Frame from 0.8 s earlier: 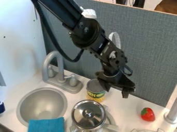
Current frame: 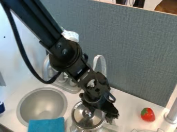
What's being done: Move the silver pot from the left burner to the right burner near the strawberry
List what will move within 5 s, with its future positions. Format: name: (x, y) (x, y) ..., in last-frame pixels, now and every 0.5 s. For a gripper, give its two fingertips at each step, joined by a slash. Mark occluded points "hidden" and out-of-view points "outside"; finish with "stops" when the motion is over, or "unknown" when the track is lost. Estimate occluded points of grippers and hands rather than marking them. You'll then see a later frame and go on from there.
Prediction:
silver pot with lid: (89, 117) (89, 117) (89, 117) (96, 118) (97, 119) (96, 119) (96, 118) (99, 117) (106, 115) (123, 122) (136, 131)
black robot gripper: (92, 113)/(110, 123) (84, 120)/(101, 129) (75, 129)/(93, 131) outside outside outside outside outside outside outside outside

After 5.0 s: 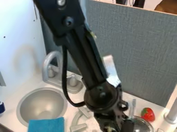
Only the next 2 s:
silver pot with lid: (136, 131) (145, 131) (149, 131) hidden (152, 131)

